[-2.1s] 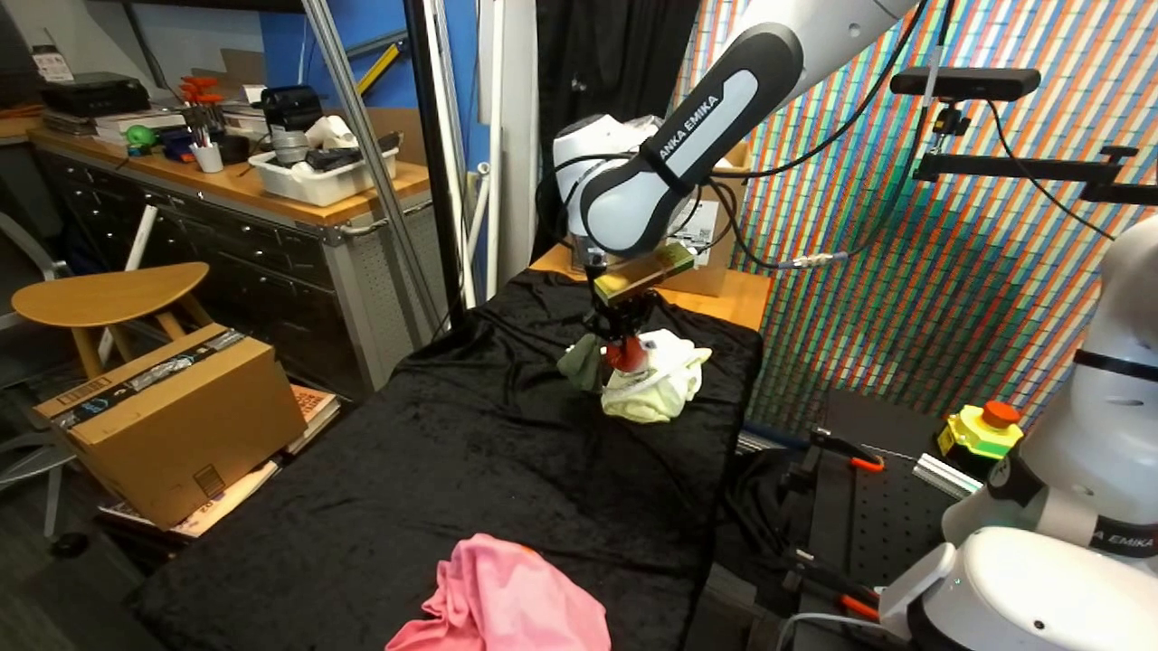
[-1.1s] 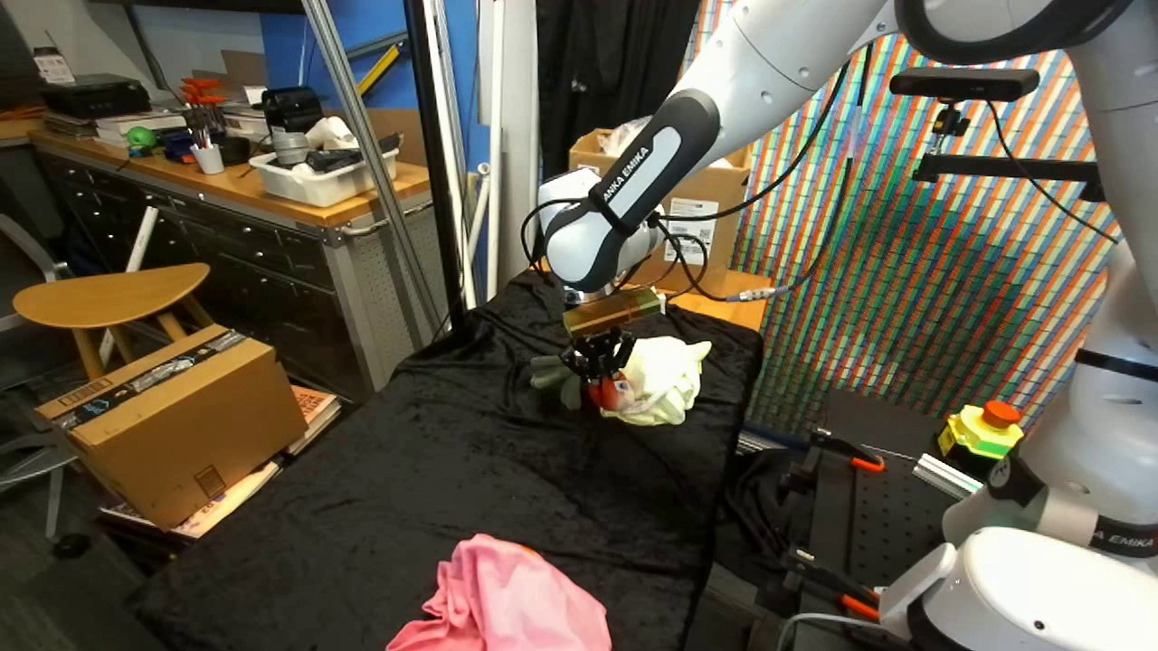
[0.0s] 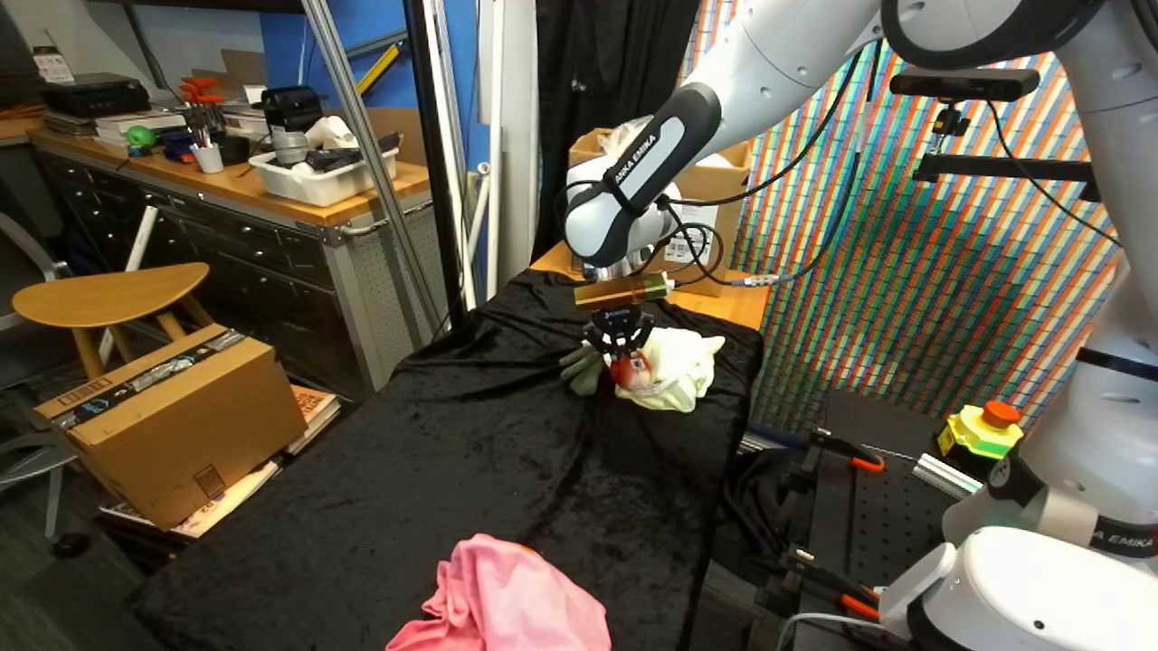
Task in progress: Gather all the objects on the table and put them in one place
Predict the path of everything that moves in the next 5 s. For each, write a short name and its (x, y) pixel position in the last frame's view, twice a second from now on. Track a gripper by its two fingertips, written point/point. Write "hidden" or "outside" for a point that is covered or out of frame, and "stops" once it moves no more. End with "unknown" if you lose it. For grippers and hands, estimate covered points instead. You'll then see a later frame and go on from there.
gripper: (631, 368)/(625, 369) (634, 369)/(607, 375) (638, 355)/(590, 365) (613, 329)/(565, 346) (561, 354)/(516, 388) (523, 423)/(493, 471) (500, 482)/(484, 534) (489, 510)/(476, 564) (485, 530)/(472, 585) (486, 529)/(475, 586) (500, 539)/(494, 583)

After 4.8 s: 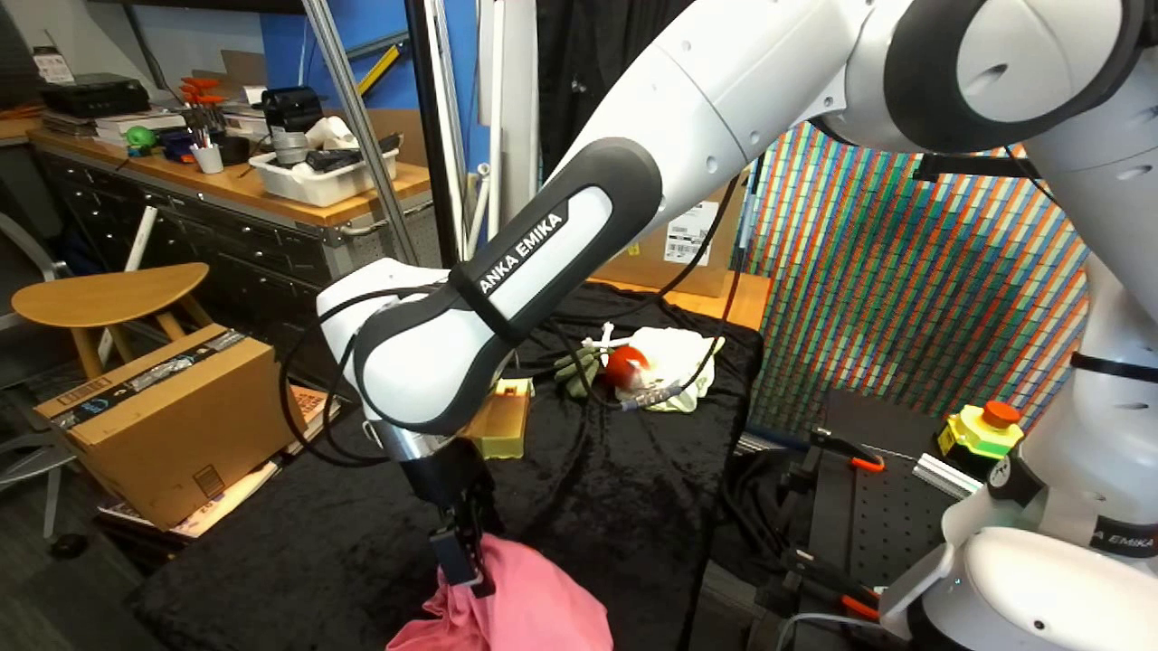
pink cloth: (505, 608) (506, 605) (501, 595) (498, 532) (495, 469) (497, 406) (562, 356) (606, 339) (631, 347) (636, 365) (639, 376)
gripper: (497, 531)/(488, 587) (501, 551)/(498, 576) (488, 549)/(488, 553) (438, 485)/(436, 488) (443, 403)/(440, 406) (494, 335)/(491, 336) (566, 286)/(562, 286) (616, 265)/(611, 265) (656, 269)/(652, 268) (667, 284)/(655, 280) (668, 301)/(628, 290)

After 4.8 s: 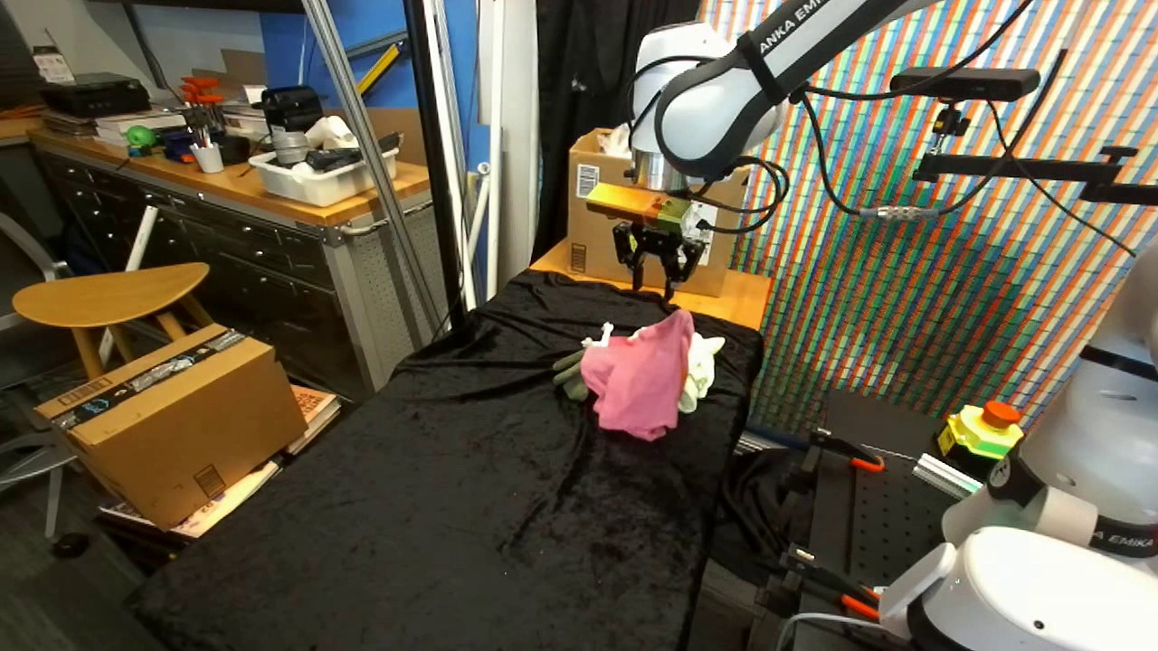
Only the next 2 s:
gripper: (668, 297)/(639, 289) (658, 304)/(603, 296) (658, 313)/(591, 318) (724, 298)/(665, 322) (759, 286)/(725, 316)

